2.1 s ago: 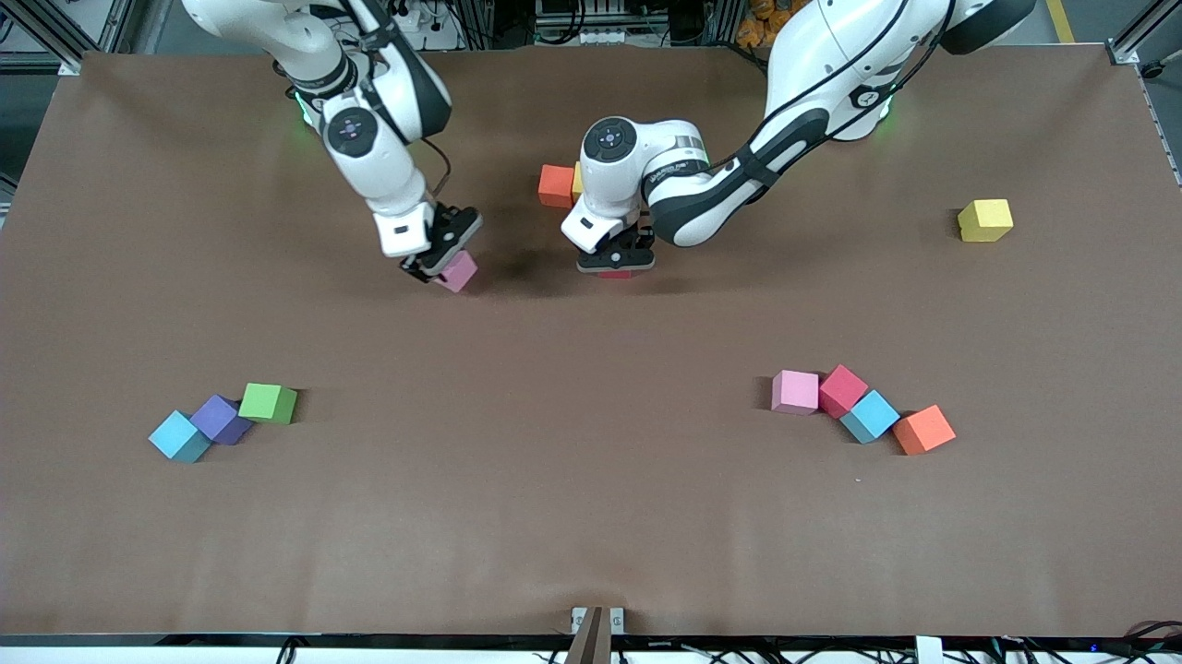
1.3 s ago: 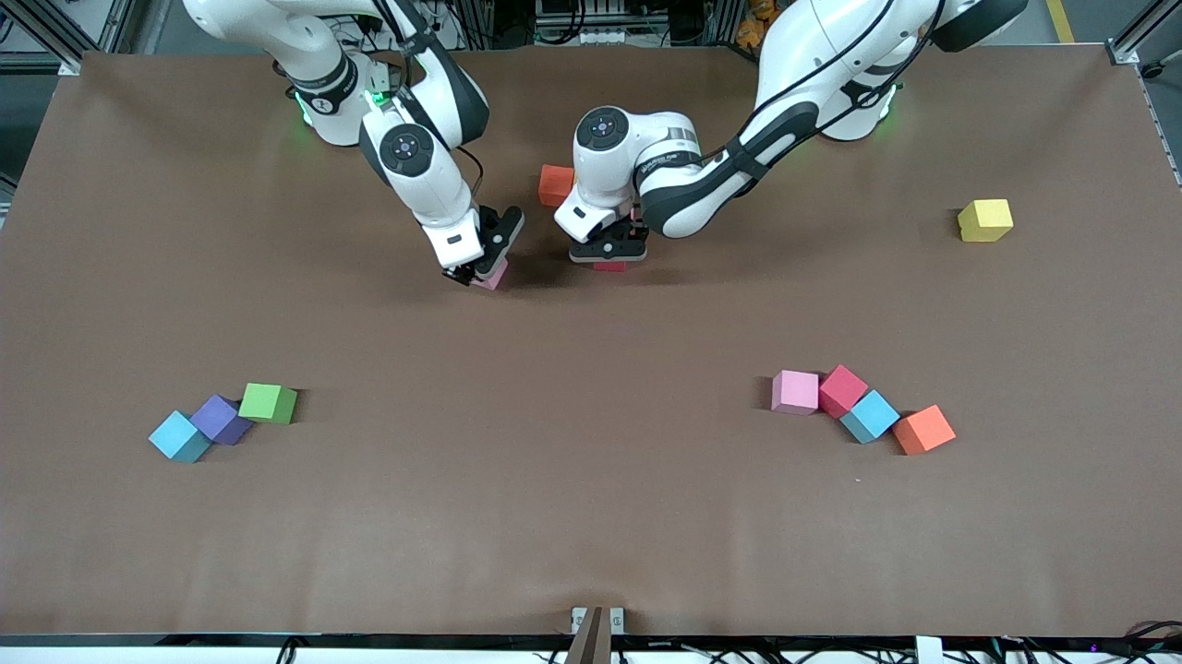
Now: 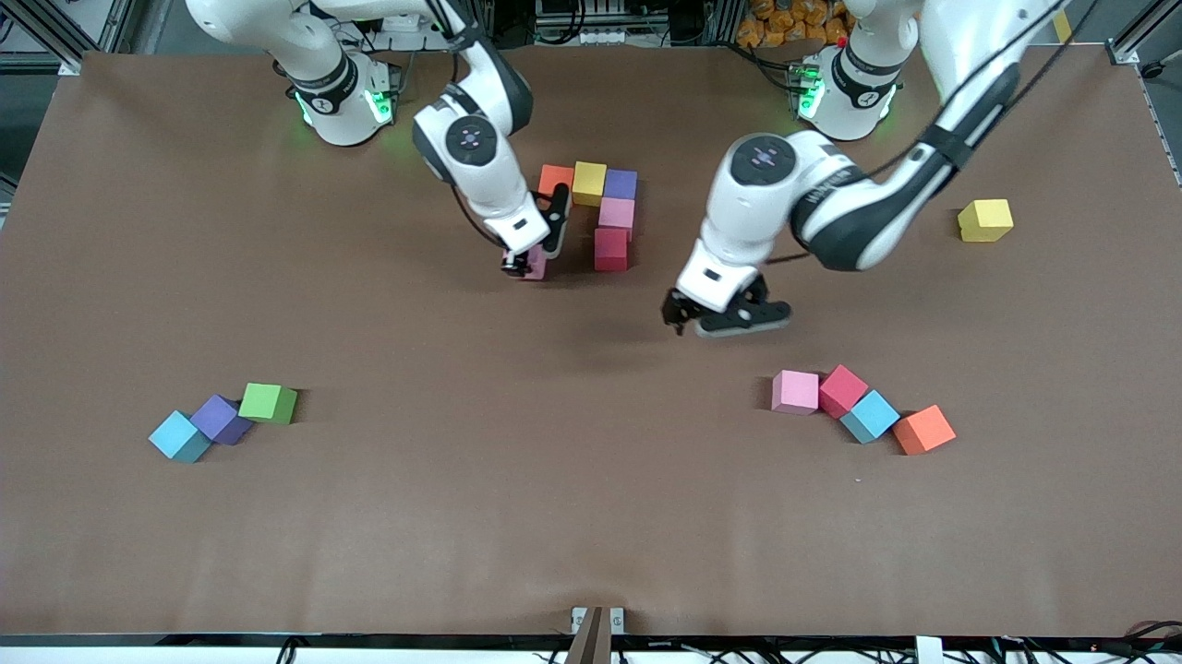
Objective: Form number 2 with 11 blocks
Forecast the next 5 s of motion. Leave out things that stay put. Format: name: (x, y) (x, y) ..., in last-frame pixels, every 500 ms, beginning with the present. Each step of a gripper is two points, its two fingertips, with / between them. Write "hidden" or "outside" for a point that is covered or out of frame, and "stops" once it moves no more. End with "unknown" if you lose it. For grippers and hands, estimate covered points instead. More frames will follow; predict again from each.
pink block: (530, 262) (546, 256) (562, 250) (575, 246) stops
robot's left gripper: (678, 330)/(730, 322) (733, 357)/(787, 355) (773, 381)/(828, 385) (780, 387)/(833, 395) (773, 388)/(824, 396) (773, 391)/(824, 401) (767, 391)/(817, 403) (773, 396)/(824, 409) (770, 395)/(820, 408) (774, 394)/(823, 405) (766, 382)/(813, 390)
robot's right gripper: (526, 270)/(532, 245) (563, 254)/(566, 230) (575, 253)/(579, 229) (578, 255)/(583, 232) (581, 258)/(586, 234) (581, 260)/(587, 234) (578, 273)/(588, 233) (569, 261)/(581, 219) (507, 289)/(530, 246) (331, 370)/(369, 328) (260, 408)/(284, 359)

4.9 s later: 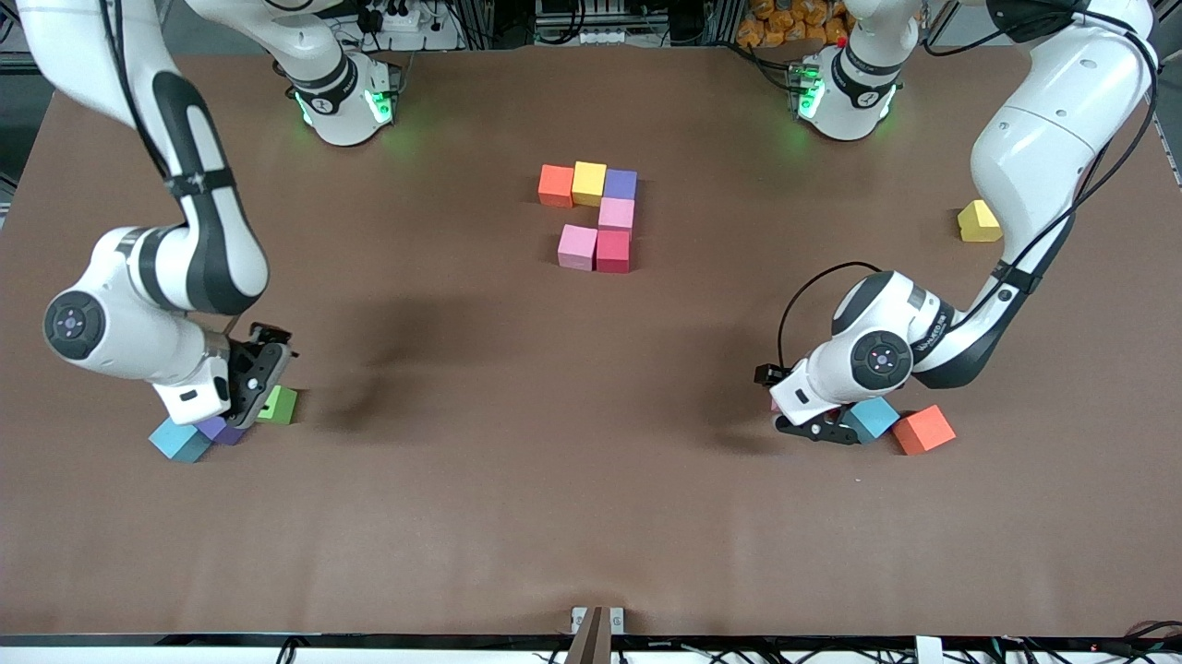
pink block: (792, 393) (787, 393) (747, 388) (650, 350) (585, 302) (544, 257) (538, 248) (533, 240) (541, 243) stops
green block: (268, 404) (268, 404) (268, 404) (275, 404) (292, 413) (293, 415) (312, 412) (332, 409) (368, 390) (378, 381) (406, 371)
robot's left gripper: (767, 382)/(815, 391) (771, 382)/(804, 388) (735, 379)/(767, 384) (629, 337)/(661, 328) (564, 292)/(590, 272) (521, 257)/(538, 230) (509, 243)/(516, 215) (515, 248)/(521, 222) (522, 252)/(528, 226) stops
robot's right gripper: (264, 405)/(291, 356) (246, 424)/(261, 375) (261, 419)/(274, 372) (271, 420)/(279, 389) (290, 428)/(295, 398) (289, 429)/(294, 399) (302, 426)/(315, 398) (318, 419)/(340, 397) (354, 398)/(381, 384) (365, 387)/(393, 377) (392, 377)/(421, 371)

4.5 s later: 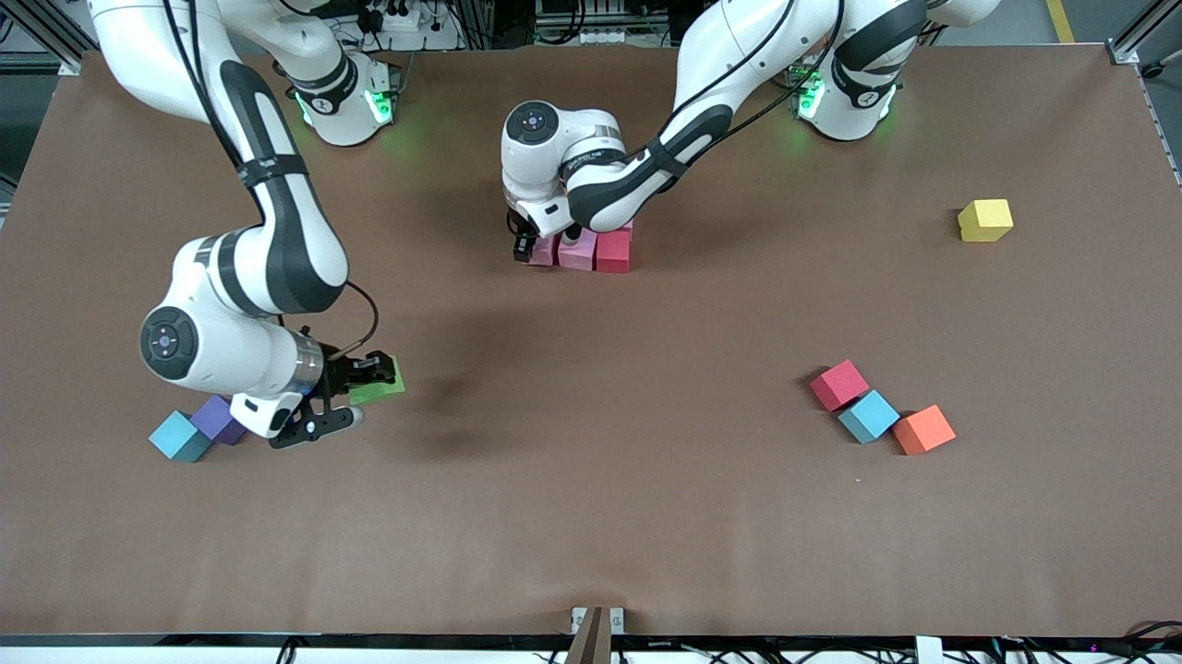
green block: (377, 382) (405, 371) (433, 360) (454, 348) (470, 338) (476, 334) stops
robot's right gripper: (364, 387)/(392, 378) (391, 378)/(420, 371) (413, 366)/(441, 362) (442, 348)/(470, 346) (455, 339)/(483, 338) stops

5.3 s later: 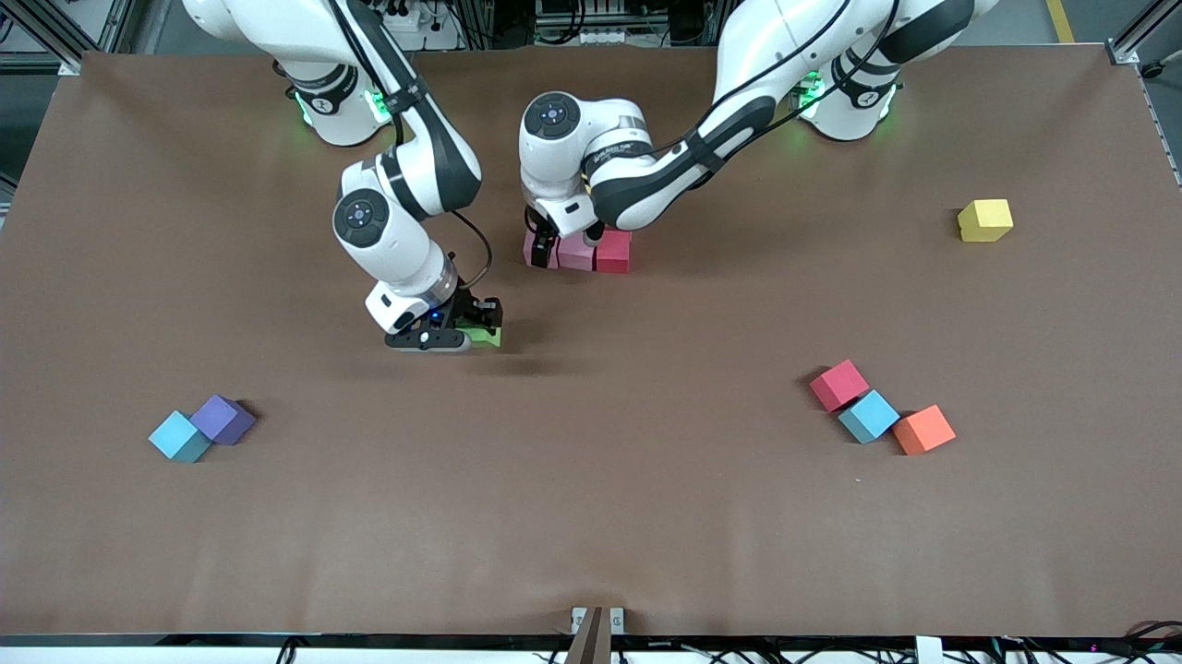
green block: (480, 330) (504, 315) (521, 296) (530, 284) (533, 281) stops
red block: (839, 386) (839, 386) (839, 386) (839, 386) (839, 386) (839, 386) (839, 386) (839, 386) (839, 386) (837, 386) (795, 383)
robot's left gripper: (543, 261)/(553, 220) (589, 303)/(605, 260) (660, 337)/(690, 295) (733, 367)/(768, 327) (802, 385)/(836, 345) (830, 392)/(866, 354) (828, 406)/(861, 369) (826, 404)/(860, 371) (825, 402)/(859, 370) (827, 396)/(852, 376) (793, 391)/(816, 376)
robot's right gripper: (465, 331)/(493, 331) (491, 313)/(518, 314) (517, 290)/(543, 290) (516, 284)/(542, 285) (520, 281)/(546, 283) (525, 278)/(550, 281) (525, 278)/(553, 281) (516, 276)/(560, 280) (491, 293)/(538, 297) (354, 353)/(404, 342) (265, 391)/(313, 364)

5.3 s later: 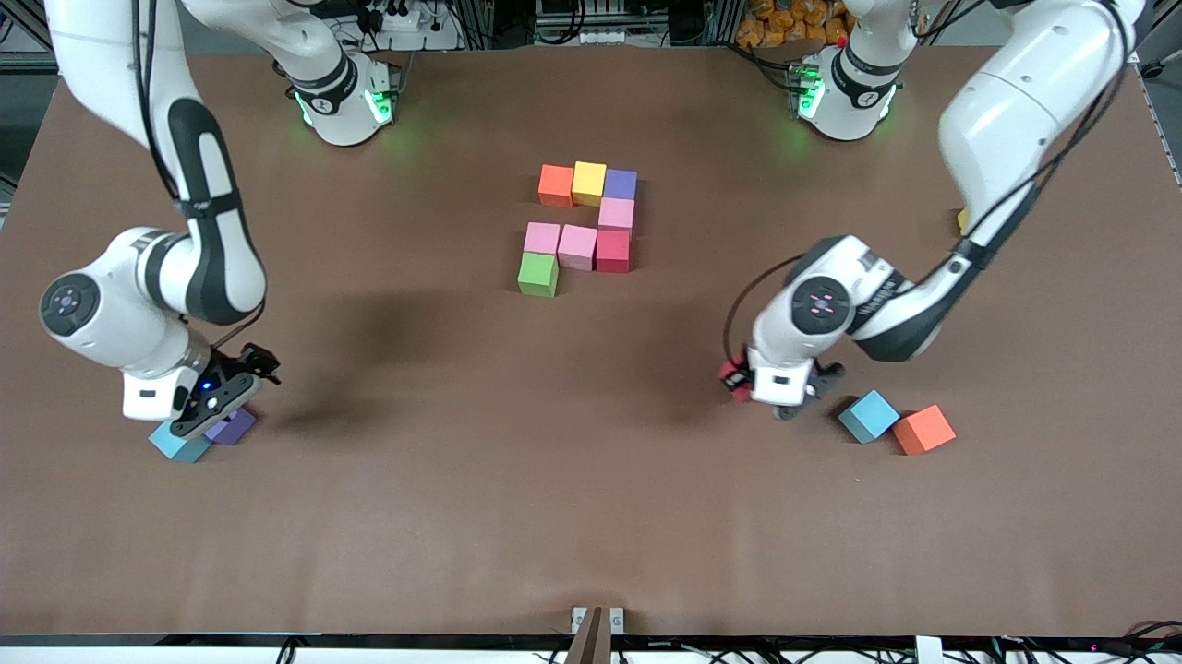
red block: (742, 376) (647, 343) (581, 317) (570, 321) (555, 312) (541, 308) (538, 308) (534, 311) (538, 313) (542, 315) (547, 317)
purple block: (222, 421) (222, 421) (222, 421) (222, 421) (223, 421) (233, 422) (260, 430) (302, 427) (323, 434) (341, 443) (351, 448)
robot's left gripper: (736, 383)/(758, 365) (637, 346)/(654, 323) (579, 327)/(584, 299) (571, 331)/(566, 302) (558, 319)/(550, 291) (546, 319)/(537, 291) (541, 318)/(534, 290) (531, 319)/(535, 292) (528, 321)/(550, 304) (528, 317)/(556, 312) (534, 317)/(563, 317)
robot's right gripper: (229, 415)/(275, 382) (212, 431)/(253, 395) (201, 448)/(243, 411) (195, 447)/(236, 410) (210, 438)/(248, 404) (221, 435)/(244, 413) (250, 444)/(271, 421) (295, 440)/(315, 417) (353, 440)/(367, 411) (355, 462)/(361, 431) (354, 463)/(360, 431)

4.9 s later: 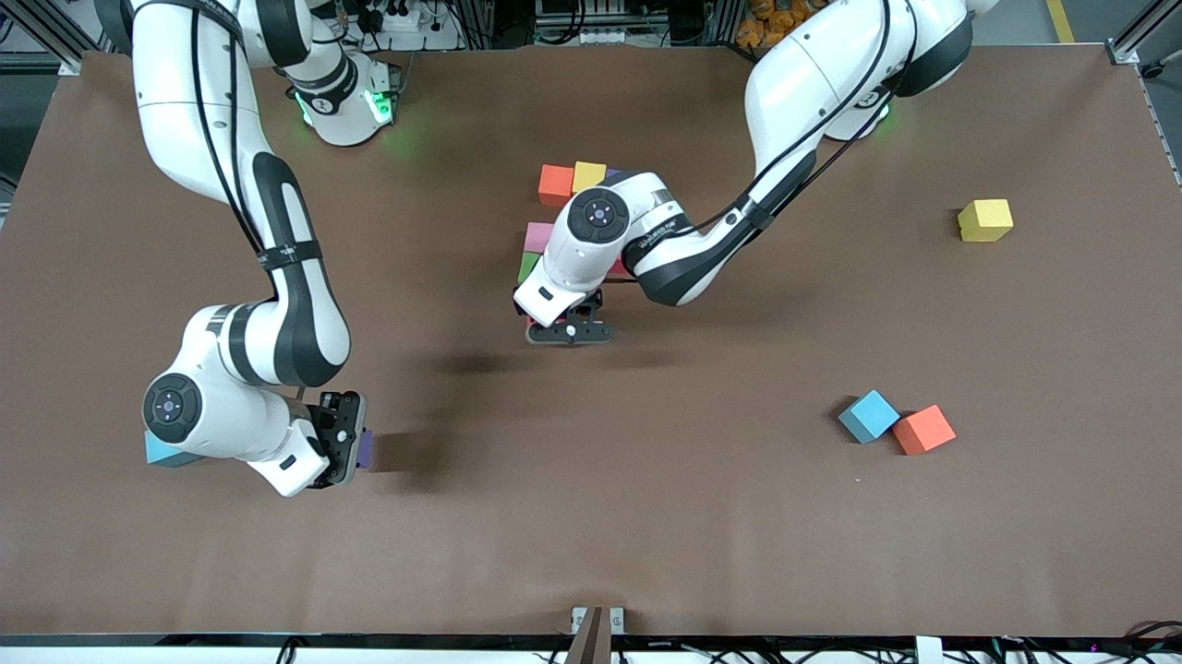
purple block: (351, 448) (340, 450) (299, 456) (266, 461) (253, 462) (244, 463) (244, 463) (244, 463) (246, 463) (276, 458) (308, 453)
robot's left gripper: (533, 317)/(562, 316) (532, 312)/(561, 312) (524, 311)/(552, 313) (524, 310)/(552, 313) (523, 310)/(550, 312) (522, 305)/(549, 307) (524, 304)/(552, 305) (527, 306)/(555, 307) (520, 307)/(566, 309) (508, 311)/(557, 313) (565, 317)/(623, 310)
robot's right gripper: (353, 463)/(360, 432) (348, 463)/(355, 432) (297, 472)/(308, 440) (260, 477)/(274, 446) (244, 477)/(259, 447) (241, 478)/(256, 448) (241, 478)/(257, 448) (241, 478)/(257, 448) (242, 477)/(258, 447) (240, 477)/(256, 447) (284, 473)/(298, 442)

